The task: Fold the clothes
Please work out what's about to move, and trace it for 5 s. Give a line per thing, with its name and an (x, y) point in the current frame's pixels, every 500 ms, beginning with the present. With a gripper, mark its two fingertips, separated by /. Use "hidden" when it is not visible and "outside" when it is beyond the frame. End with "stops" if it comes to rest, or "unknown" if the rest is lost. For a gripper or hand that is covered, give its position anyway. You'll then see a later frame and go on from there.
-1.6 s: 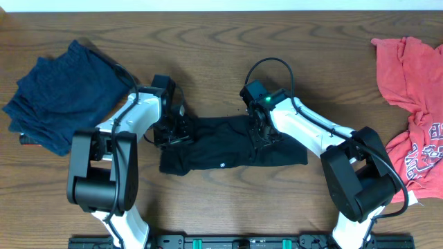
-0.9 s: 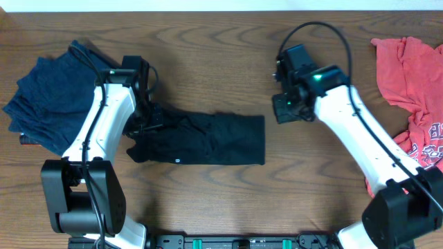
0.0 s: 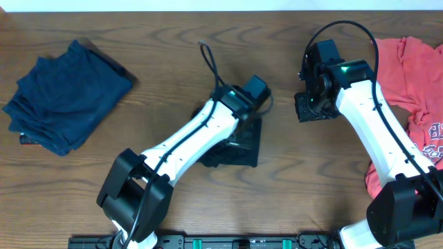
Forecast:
black shirt with white logo: (226, 137) (224, 137) (222, 137) (222, 137) (222, 137) (225, 140) (229, 141) (235, 135) (241, 129) (248, 124) (250, 121)
robot's left gripper: (220, 137)/(244, 142) (145, 101)/(176, 94) (122, 107)/(150, 94) (123, 106)/(151, 94) (110, 107)/(137, 93) (108, 107)/(135, 93) (110, 109)/(138, 96) (166, 110)/(195, 108) (172, 112)/(201, 111) (172, 112)/(201, 111) (190, 95)/(218, 102)
robot's right gripper: (300, 115)/(315, 113) (263, 111)/(276, 106) (212, 116)/(226, 107) (232, 112)/(232, 112) (193, 97)/(196, 95) (224, 132)/(224, 132) (269, 119)/(270, 119) (250, 133)/(268, 128) (259, 129)/(259, 129) (265, 82)/(277, 80) (277, 111)/(291, 109)

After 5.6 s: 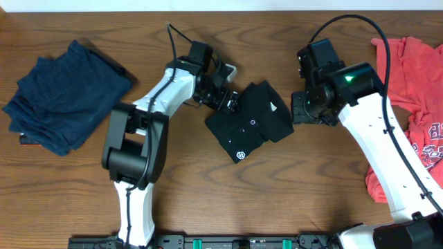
black shirt with white logo: (250, 121) (204, 100) (158, 80) (119, 64) (102, 59) (76, 69) (77, 82) stops
robot's left gripper: (221, 101)/(242, 111) (240, 112)/(241, 113) (176, 81)/(177, 82) (109, 55)/(111, 55) (88, 51)/(90, 50) (53, 66)/(66, 61) (25, 83)/(54, 63) (132, 70)/(159, 61) (150, 112)/(184, 112) (124, 120)/(165, 123) (123, 143)/(163, 147)
robot's right gripper: (296, 114)/(314, 114) (297, 117)/(315, 117) (297, 118)/(315, 118) (297, 117)/(315, 117) (297, 117)/(316, 117) (297, 117)/(316, 117) (299, 117)/(317, 117) (300, 84)/(327, 86) (319, 88)/(356, 93) (322, 118)/(363, 118) (327, 166)/(368, 167)

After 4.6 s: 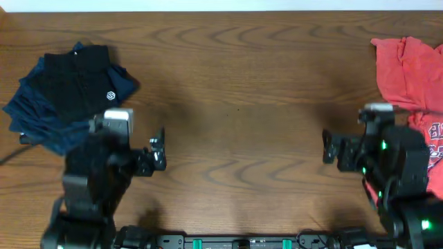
robot's left gripper: (122, 126)/(163, 129) (123, 146)/(163, 150) (124, 151)/(164, 155) (124, 152)/(164, 155) (124, 152)/(164, 155) (124, 152)/(164, 155) (124, 152)/(164, 155) (117, 154)/(156, 153) (124, 137)/(161, 138) (126, 140)/(162, 141) (126, 140)/(162, 141)
robot's right gripper: (324, 130)/(366, 131) (327, 168)/(368, 169) (328, 147)/(370, 145) (324, 131)/(367, 125) (326, 135)/(367, 132) (322, 140)/(361, 137) stops

